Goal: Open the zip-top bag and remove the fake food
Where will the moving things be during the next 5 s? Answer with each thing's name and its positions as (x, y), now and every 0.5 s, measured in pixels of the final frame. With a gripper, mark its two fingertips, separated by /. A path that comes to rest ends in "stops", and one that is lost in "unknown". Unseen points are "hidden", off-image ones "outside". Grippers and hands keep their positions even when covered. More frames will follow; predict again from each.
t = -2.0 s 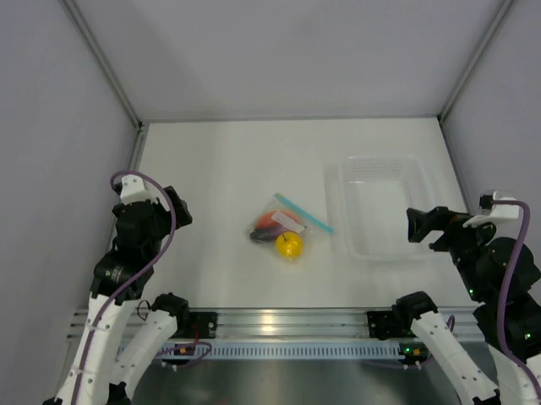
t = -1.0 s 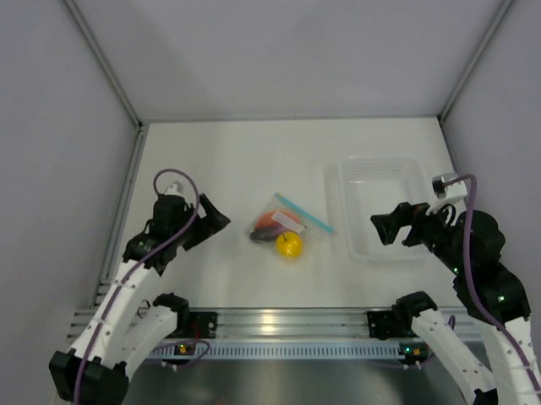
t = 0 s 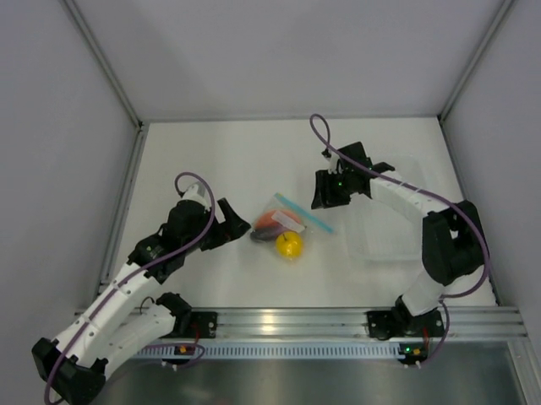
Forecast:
clear zip-top bag with blue seal: (288, 226) (288, 226) (285, 227) (289, 216) (292, 208) (296, 222) (309, 234) (305, 242) (300, 249) (296, 249) (293, 254)
purple toy eggplant: (274, 233) (274, 233) (270, 235) (269, 235) hidden (285, 230) (300, 240) (293, 250) (288, 261) (283, 262) (277, 269)
yellow toy fruit: (289, 245) (289, 245) (286, 246) (293, 237) (297, 231) (304, 247) (324, 254) (324, 255) (322, 259) (317, 259) (309, 266)
toy watermelon slice: (278, 220) (278, 220) (276, 221) (283, 209) (284, 201) (285, 214) (301, 225) (297, 236) (292, 245) (288, 246) (283, 252)
robot's left gripper: (224, 236)/(248, 226) (222, 236)/(248, 228) (222, 235)/(248, 228) (220, 223)/(247, 219) (227, 203)/(251, 216) (248, 189)/(265, 212) (266, 187)/(279, 213) (278, 218)/(277, 236) (276, 229)/(276, 235) stops
robot's right gripper: (312, 208)/(323, 207) (303, 221)/(316, 218) (302, 225)/(303, 225) (296, 212)/(296, 212) (291, 211)/(291, 211) (315, 223)/(315, 222) (321, 236)/(321, 235) (334, 233)/(334, 232) (330, 235)/(330, 234) (329, 236)/(329, 236) (300, 241)/(306, 224)

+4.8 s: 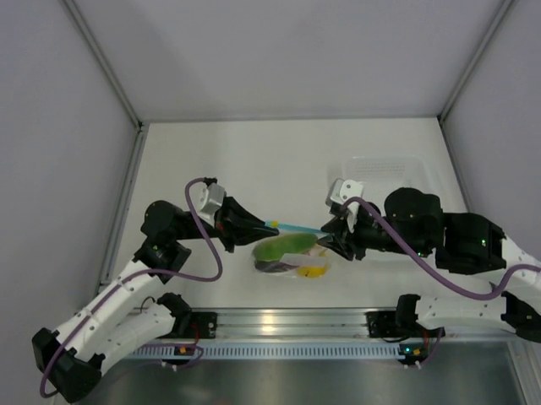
clear zip-top bag with blue seal: (294, 250) (290, 259) (286, 269) (288, 273) (290, 274) (289, 274) (296, 268) (294, 267) (292, 271) (297, 262) (291, 239)
purple toy eggplant: (280, 265) (272, 275) (264, 284) (266, 287) (267, 287) (267, 287) (275, 281) (272, 281) (269, 285) (274, 274) (272, 249)
yellow toy fruit: (313, 262) (304, 271) (295, 279) (297, 284) (299, 285) (299, 284) (308, 277) (303, 277) (298, 282) (304, 272) (299, 257)
toy watermelon slice: (286, 247) (279, 258) (273, 269) (274, 273) (276, 274) (276, 274) (281, 269) (280, 267) (278, 268) (282, 260) (282, 234)
robot's left gripper: (278, 230)/(278, 230) (279, 236)/(279, 237) (278, 253)/(278, 254) (278, 257)/(278, 258) (277, 259)/(277, 260) (277, 259)/(277, 260) (279, 253)/(279, 254) (284, 250)/(284, 251) (283, 253)/(282, 254) (284, 244)/(283, 245) (277, 202)/(277, 203)
robot's right gripper: (317, 240)/(321, 230) (278, 241)/(285, 215) (271, 248)/(274, 226) (271, 262)/(271, 245) (271, 261)/(271, 253) (271, 260)/(271, 254) (274, 254)/(275, 249) (282, 249)/(283, 244) (274, 245)/(274, 243) (286, 242)/(287, 240) (313, 234)/(313, 232)

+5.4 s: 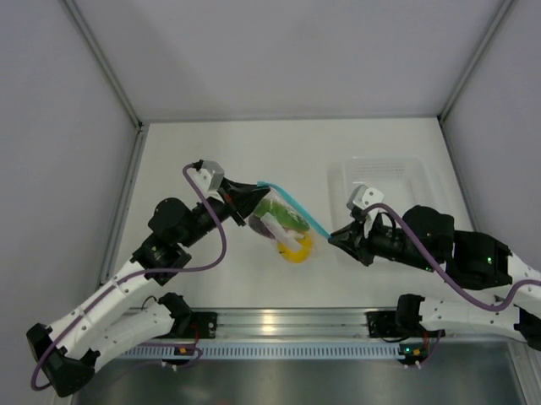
clear zip-top bag with blue seal: (286, 222) (286, 225) (292, 239) (297, 252) (300, 258) (300, 258) (301, 264) (304, 261) (302, 260) (300, 255) (297, 225)
purple toy eggplant: (270, 230) (270, 235) (276, 252) (277, 267) (277, 270) (277, 268) (277, 272) (280, 265) (278, 268) (277, 263) (282, 230)
yellow toy fruit: (295, 246) (290, 239) (302, 252) (306, 268) (306, 274) (305, 273) (305, 279) (307, 273) (306, 273) (303, 271) (297, 244)
toy watermelon slice: (281, 215) (281, 221) (284, 235) (285, 249) (287, 255) (287, 254) (287, 258) (293, 255) (290, 256) (288, 251) (294, 221)
robot's left gripper: (267, 185)/(268, 186) (277, 199)/(278, 200) (282, 221)/(282, 222) (285, 231)/(285, 232) (288, 236)/(288, 237) (288, 236)/(288, 237) (288, 241)/(288, 242) (288, 240)/(288, 241) (289, 240)/(288, 240) (289, 237)/(289, 238) (276, 188)/(288, 197)
robot's right gripper: (330, 237)/(331, 236) (321, 248)/(325, 241) (316, 235)/(327, 220) (321, 226)/(333, 211) (317, 241)/(327, 224) (319, 245)/(328, 228) (320, 240)/(330, 224) (321, 241)/(331, 224) (321, 246)/(330, 229) (312, 243)/(312, 242) (303, 216)/(303, 215)

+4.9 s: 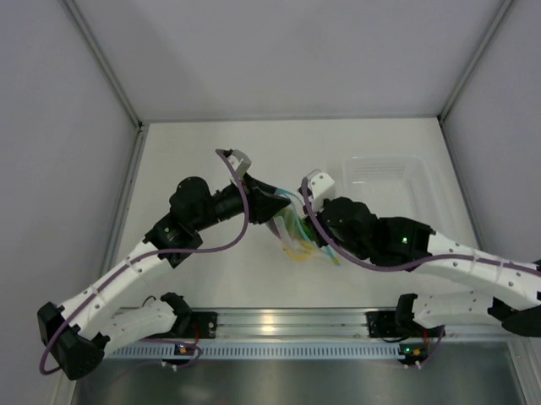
clear zip-top bag with blue seal: (297, 226) (297, 219) (293, 212) (281, 210) (272, 213) (288, 224) (294, 224) (295, 225) (293, 228) (289, 231) (285, 235)
purple toy eggplant: (281, 231) (288, 227) (283, 223) (269, 218) (260, 217) (278, 222) (284, 221) (285, 221) (285, 223) (281, 225) hidden
yellow toy fruit: (298, 246) (302, 232) (302, 225) (279, 224) (255, 227) (277, 243) (283, 245) (286, 244) (287, 244) (281, 247) (276, 250)
toy watermelon slice: (294, 224) (292, 214) (286, 207) (278, 206) (275, 211) (291, 221) (295, 223) (297, 222) (299, 221) (297, 223) (294, 227)
robot's left gripper: (281, 191)/(290, 201) (254, 195)/(277, 194) (259, 210)/(280, 205) (267, 213)/(268, 212) (267, 189)/(268, 189) (280, 209)/(280, 209) (283, 208)/(283, 208) (284, 207)/(285, 207) (285, 211)/(286, 210) (283, 215)/(283, 214) (279, 218)/(280, 218)
robot's right gripper: (305, 220)/(305, 219) (297, 205)/(298, 205) (294, 195)/(295, 195) (293, 194)/(293, 194) (298, 217)/(298, 217) (315, 221)/(320, 221) (311, 203)/(318, 203) (300, 214)/(306, 214) (293, 220)/(310, 219) (286, 218)/(302, 217) (285, 227)/(300, 225)

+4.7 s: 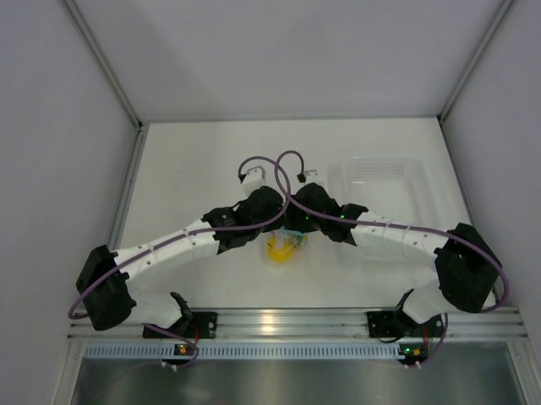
clear zip-top bag with blue seal: (287, 233) (283, 237) (293, 232) (297, 240) (297, 239) (297, 238) (297, 238) (296, 238) (294, 236) (292, 233) (292, 231)
purple toy eggplant: hidden hidden (296, 229) (292, 238) (292, 236) (292, 234) (292, 235) (291, 236) (289, 229) (287, 223) (288, 219)
yellow toy fruit: (280, 249) (272, 252) (286, 247) (297, 254) (295, 256) (294, 255) (293, 256) (292, 258) (289, 254) (285, 249) (285, 244)
robot's left gripper: (281, 215)/(281, 215) (279, 219)/(280, 218) (289, 219)/(289, 218) (278, 228)/(278, 227) (276, 231)/(276, 231) (287, 220)/(288, 220) stops
robot's right gripper: (286, 222)/(303, 220) (282, 229)/(296, 227) (298, 223)/(312, 221) (308, 217)/(324, 213) (304, 229)/(317, 224) (297, 225)/(307, 220) (298, 232)/(309, 227) (296, 226)/(306, 223) (289, 239)/(298, 236) (290, 242)/(298, 239) (290, 237)/(298, 234)

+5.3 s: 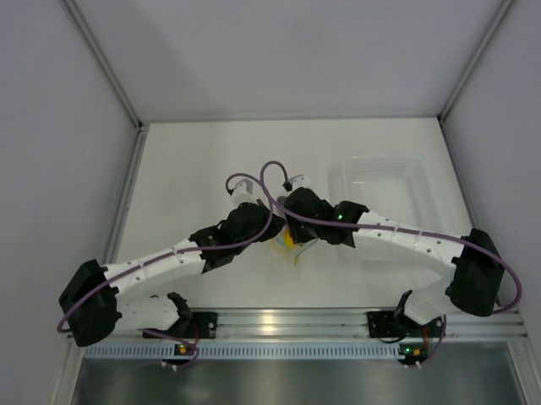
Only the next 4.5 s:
clear zip-top bag with blue seal: (292, 230) (290, 228) (286, 227) (283, 225) (285, 227) (287, 230) (290, 231) (293, 231) (295, 235) (295, 240)
purple toy eggplant: (289, 215) (291, 222) (299, 219) (321, 203) (357, 190) (377, 198) (373, 204) stops
yellow toy fruit: (287, 239) (285, 236) (281, 237) (277, 240) (278, 242) (279, 245) (281, 247) (285, 247) (289, 252) (289, 256)
toy watermelon slice: hidden (295, 216) (291, 218) (287, 219) (288, 222) (291, 227) (294, 228) (297, 228) (302, 232) (304, 233)
robot's left gripper: (283, 221)/(284, 221) (274, 218)/(275, 218) (269, 215)/(270, 214) (270, 215)/(271, 215) (273, 216)/(273, 216) (277, 220)/(277, 220) (279, 221)/(280, 221) (283, 219)/(284, 219) (288, 224)/(289, 223) (291, 227)/(292, 227)
robot's right gripper: (292, 233)/(299, 230) (296, 239)/(303, 235) (302, 245)/(309, 241) (327, 224)/(334, 220) (377, 198)/(386, 199) (372, 209)/(380, 210) (370, 202)/(381, 204) (304, 221)/(311, 219) (297, 226)/(304, 224) (296, 233)/(306, 229)

